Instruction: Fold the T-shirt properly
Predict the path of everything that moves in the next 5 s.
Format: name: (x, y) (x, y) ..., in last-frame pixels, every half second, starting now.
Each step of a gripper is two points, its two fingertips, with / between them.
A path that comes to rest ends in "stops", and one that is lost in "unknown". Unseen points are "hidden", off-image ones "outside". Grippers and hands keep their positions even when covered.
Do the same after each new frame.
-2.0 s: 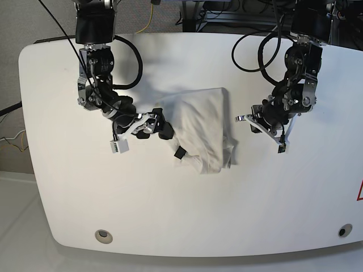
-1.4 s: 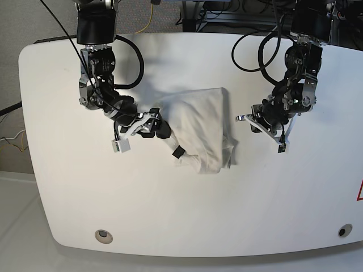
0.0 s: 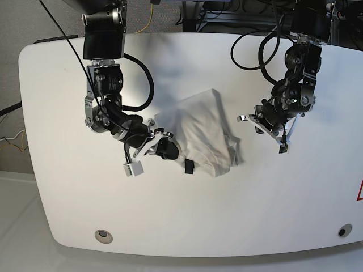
white T-shirt: (199, 134) (203, 138) (207, 141) (213, 143) (214, 143) (213, 143) (212, 143) stops
robot's left gripper: (261, 133)/(259, 133) (260, 133)/(259, 133) (258, 132)/(257, 132) (246, 129)/(245, 129) (232, 138)/(231, 138) (236, 130)/(235, 130) (230, 132)/(228, 132) (230, 129)/(229, 129) (227, 145)/(226, 145) (217, 143)/(216, 143) (221, 140)/(220, 140)
robot's right gripper: (176, 156)/(175, 156) (188, 163)/(187, 164) (193, 173)/(192, 173) (206, 170)/(205, 170) (202, 170)/(201, 170) (200, 169)/(199, 169) (199, 169)/(198, 169) (197, 170)/(196, 170) stops

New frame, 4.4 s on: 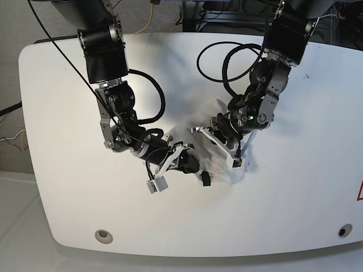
white T-shirt: (210, 144) (211, 145) (210, 152) (209, 154) (208, 153) (207, 151) (207, 149) (206, 145) stops
robot's left gripper: (218, 144)/(217, 144) (219, 141)/(218, 142) (220, 143)/(218, 143) (220, 145)/(219, 144) (218, 141)/(217, 141) (217, 133)/(216, 133) (218, 130)/(217, 129) (221, 125)/(220, 124) (220, 121)/(219, 120) stops
robot's right gripper: (196, 170)/(195, 170) (196, 169)/(195, 169) (196, 169)/(195, 170) (196, 175)/(195, 176) (193, 183)/(192, 183) (203, 185)/(202, 185) (197, 186)/(196, 186) (186, 186)/(185, 186) (185, 190)/(184, 190) (186, 196)/(186, 196) (185, 199)/(185, 199)

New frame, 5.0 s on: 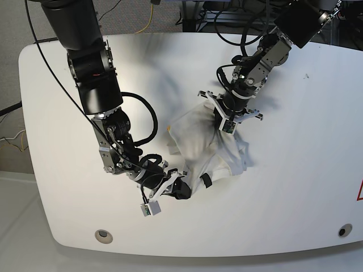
white T-shirt: (208, 144) (208, 141) (206, 142) (206, 142) (207, 142) (207, 142) (208, 141) (211, 140) (213, 138) (213, 138) (219, 137)
robot's right gripper: (185, 199)/(185, 199) (182, 214)/(182, 214) (180, 218)/(180, 218) (177, 206)/(172, 206) (170, 197)/(159, 199) (177, 171)/(166, 174) (194, 167)/(184, 170) (192, 167)/(191, 167) (193, 153)/(192, 154) (190, 152)/(189, 152) (180, 157)/(180, 157)

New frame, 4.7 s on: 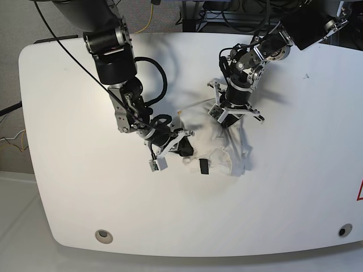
white T-shirt: (213, 138) (222, 137) (232, 137) stops
robot's left gripper: (224, 115)/(223, 114) (233, 118)/(232, 117) (252, 122)/(251, 122) (241, 126)/(241, 126) (239, 139)/(239, 138) (258, 158)/(257, 158) (290, 153)/(289, 153) (316, 125)/(315, 125) (342, 95)/(341, 95) outside outside
robot's right gripper: (187, 154)/(187, 154) (182, 162)/(181, 162) (184, 166)/(183, 166) (180, 170)/(179, 170) (178, 172)/(178, 172) (156, 177)/(155, 177) (100, 164)/(100, 164) (64, 130)/(64, 130) (43, 95)/(43, 95) (29, 70)/(28, 70) (12, 44)/(12, 44)

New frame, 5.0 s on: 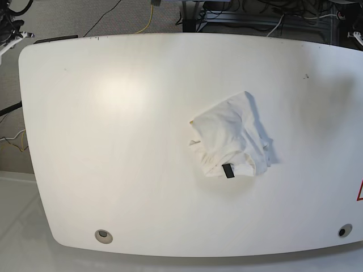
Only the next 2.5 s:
robot's left gripper: outside (343, 24)/(342, 23) (311, 3)/(310, 3) outside outside (267, 14)/(267, 13)
robot's right gripper: (12, 44)/(12, 44) (15, 14)/(15, 14) outside outside outside outside

